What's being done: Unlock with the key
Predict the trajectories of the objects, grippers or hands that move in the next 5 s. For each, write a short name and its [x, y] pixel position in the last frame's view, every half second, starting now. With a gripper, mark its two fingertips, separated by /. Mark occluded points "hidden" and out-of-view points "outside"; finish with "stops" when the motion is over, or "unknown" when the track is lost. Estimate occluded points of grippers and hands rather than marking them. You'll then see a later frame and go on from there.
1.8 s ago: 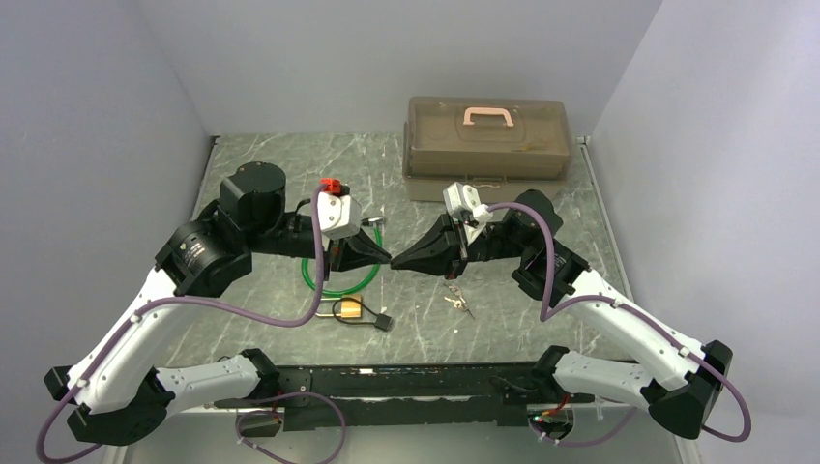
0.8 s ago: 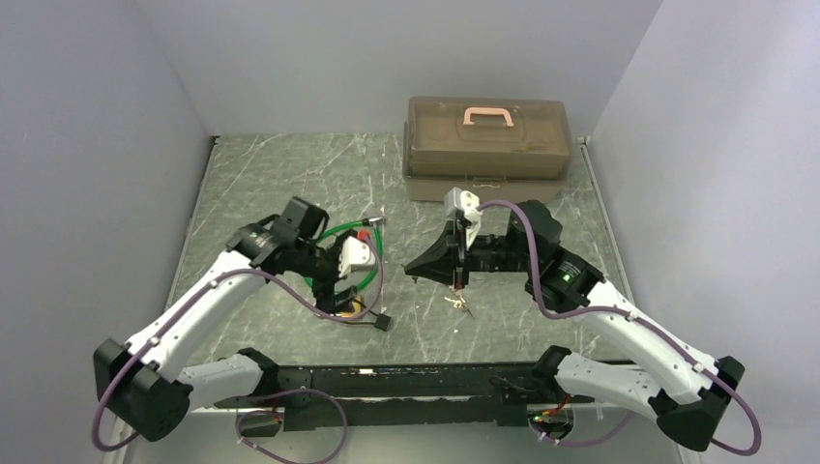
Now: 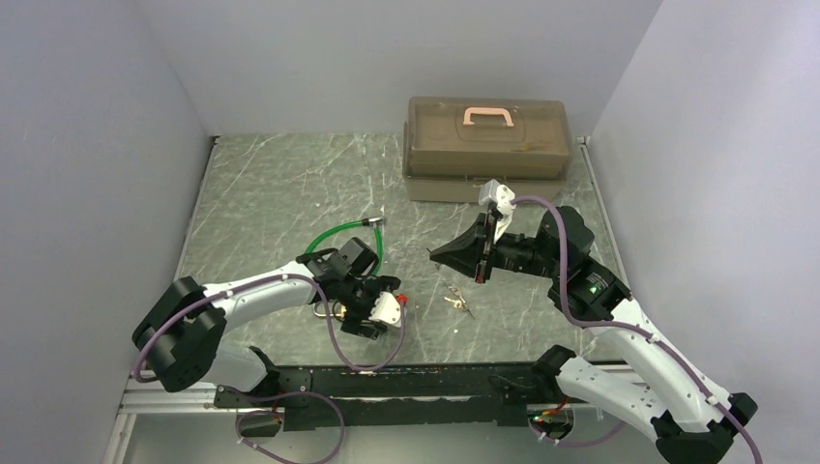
black cable padlock: [364, 314] hidden [382, 272] [337, 251] [348, 251] [345, 246] [337, 239] [329, 233] [321, 226] stops
small keys on a ring: [433, 258] [438, 258] [439, 254] [434, 250] [430, 256] [417, 257] [401, 255] [385, 254] [369, 253] stops
robot's left gripper: [386, 301]/[372, 334] [387, 313]/[376, 333] [392, 296]/[388, 308] [363, 254]/[361, 269] [367, 262]/[365, 275] [372, 248]/[370, 259] [357, 231]/[353, 240] stops
robot's right gripper: [430, 254]/[430, 254] [435, 252]/[435, 252] [437, 248]/[437, 248] [431, 244]/[431, 244] [426, 251]/[426, 251] [421, 252]/[421, 252] [390, 257]/[390, 257] [372, 258]/[372, 258] [373, 256]/[373, 256] [368, 252]/[368, 252] [365, 249]/[365, 249]

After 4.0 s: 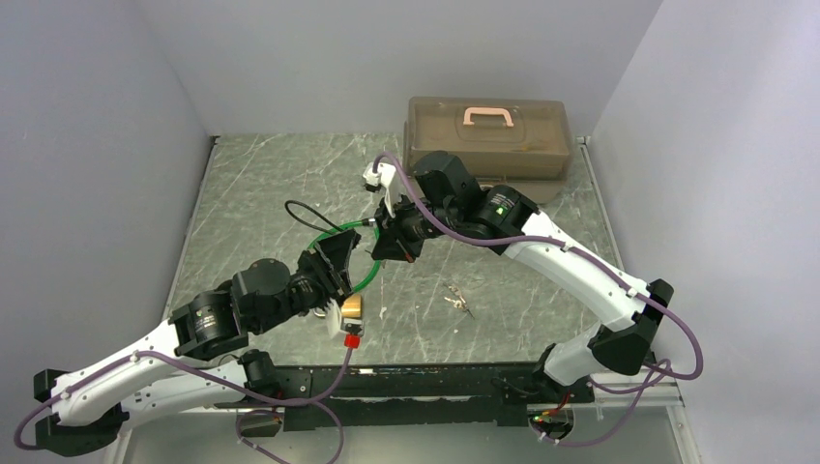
black cable padlock: [320, 226] [321, 227] [321, 229] [322, 230] [322, 232] [322, 234] [323, 235] [323, 237] [324, 238] [324, 241] [322, 249]
robot's left gripper: [353, 233]/[349, 240] [354, 234]/[349, 240] [354, 233]/[350, 240] [355, 234]/[350, 241] [356, 236]/[351, 243] [358, 237]/[353, 244] [357, 240]/[353, 248] [359, 248]/[354, 254] stops

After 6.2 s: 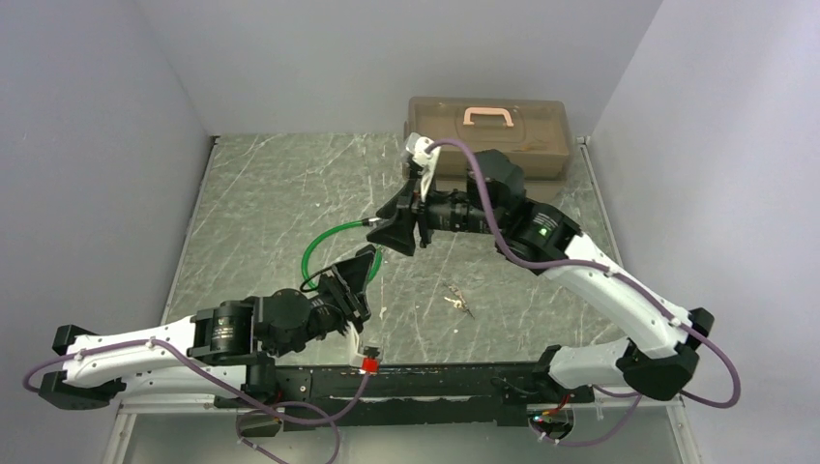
black cable padlock: [338, 270] [332, 262] [330, 257] [334, 260] [338, 262] [342, 264] [346, 267] [350, 269] [354, 272] [358, 274] [362, 276]
small keys on a ring: [379, 255] [382, 244] [383, 237] hidden hidden hidden hidden hidden hidden hidden hidden
robot's left gripper: [373, 257]/[369, 265] [366, 234]/[370, 247] [372, 247]/[375, 262] [377, 251]/[379, 265] [382, 249]/[384, 263] [384, 246]/[387, 259] [378, 222]/[388, 277] [363, 230]/[372, 283] [376, 253]/[380, 289] [382, 267]/[383, 295] [383, 280]/[383, 284]
robot's right gripper: [367, 235]/[376, 214] [395, 235]/[403, 208] [412, 236]/[414, 199] [403, 245]/[396, 213] [385, 256]/[376, 229] [378, 243]/[376, 238] [375, 233]/[375, 227] [377, 250]/[378, 244] [374, 264]/[374, 257] [375, 270]/[376, 264] [374, 277]/[375, 271]

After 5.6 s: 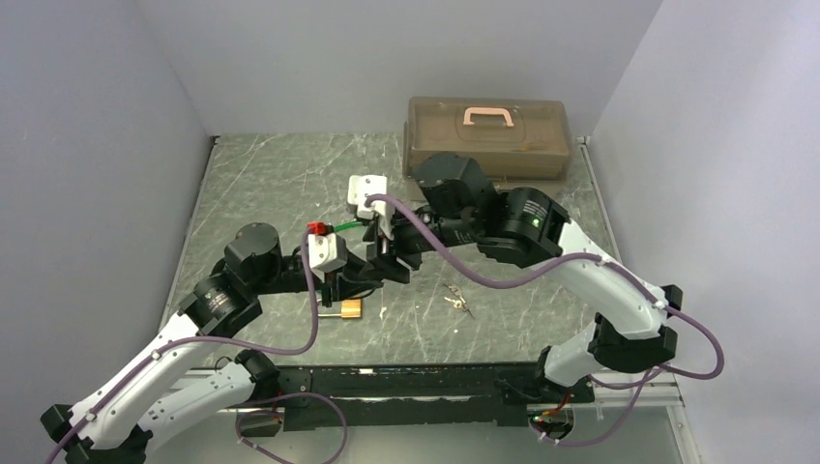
robot's left gripper: [381, 274]/[382, 280] [376, 260]/[377, 266] [375, 260]/[376, 266] [375, 258]/[376, 264] [374, 257]/[375, 263] [373, 256]/[374, 262] [374, 257]/[375, 263] [373, 258]/[374, 264] [371, 257]/[372, 263] [370, 258]/[371, 264] [371, 273]/[370, 279]
robot's right gripper: [361, 272]/[364, 242] [393, 232]/[397, 207] [378, 242]/[377, 226] [374, 243]/[373, 232] [369, 237]/[368, 232] [366, 234]/[366, 234] [365, 235]/[365, 235] [367, 239]/[367, 239] [363, 236]/[363, 236] [362, 240]/[362, 240] [367, 254]/[367, 254]

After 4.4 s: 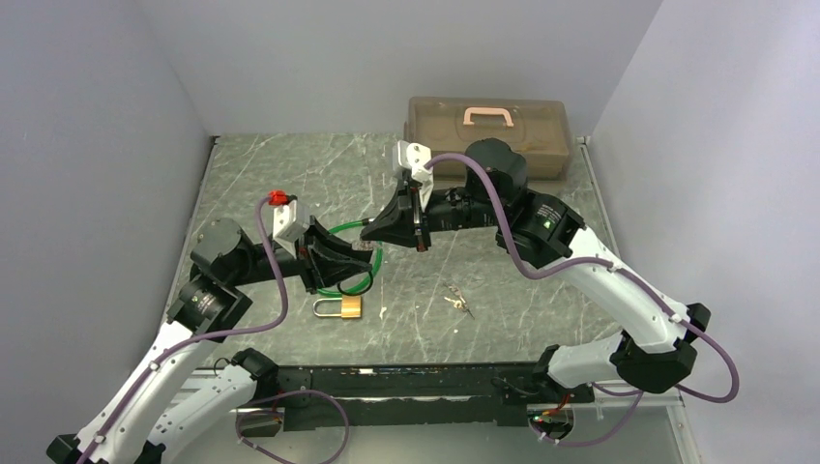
robot's right gripper: [360, 238]/[360, 238] [368, 252]/[368, 252] [366, 270]/[361, 253] [379, 265]/[377, 236] [375, 268]/[369, 240] [363, 246]/[363, 241] [370, 225]/[370, 225] [368, 226]/[368, 218] [362, 212]/[363, 201] [365, 216]/[364, 204] [355, 227]/[354, 223]

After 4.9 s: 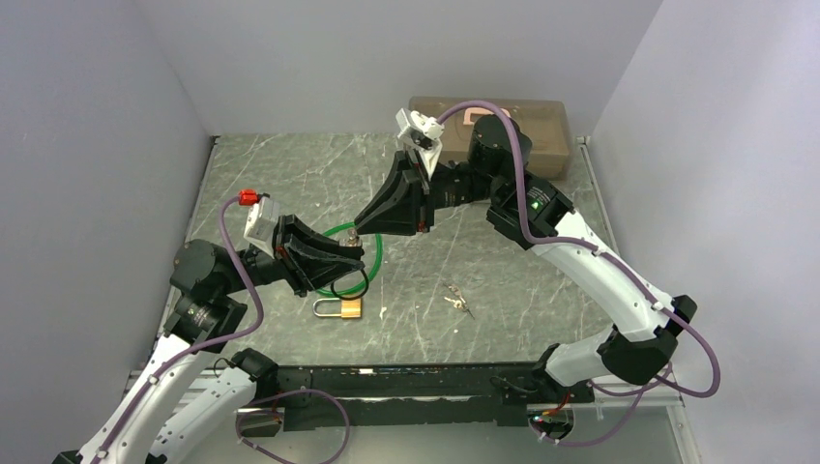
black cable padlock: [350, 272] [350, 271] [349, 269] [352, 274] [358, 280] [353, 280] [346, 278] [333, 258] [319, 235] [318, 218] [315, 212]
small keys on a ring: [352, 238] [351, 238] [350, 237] [349, 243] [347, 251] [347, 252] [347, 251] [341, 249] [346, 263] [354, 253] [357, 252]
robot's left gripper: [362, 253]/[363, 259] [362, 253]/[363, 259] [361, 251]/[362, 257] [364, 259]/[364, 264] [363, 266]/[363, 272] [362, 266]/[362, 272] [357, 264]/[358, 270] [339, 239]/[342, 246] [327, 235]/[326, 238] [340, 217]/[340, 217] [340, 219]/[340, 218]
robot's right gripper: [356, 228]/[355, 222] [350, 226]/[350, 224] [348, 227]/[348, 227] [356, 234]/[356, 234] [349, 242]/[349, 242] [346, 243]/[346, 243] [356, 250]/[355, 239] [371, 231]/[374, 215] [377, 215]/[385, 198] [361, 230]/[370, 213] [352, 226]/[355, 214]

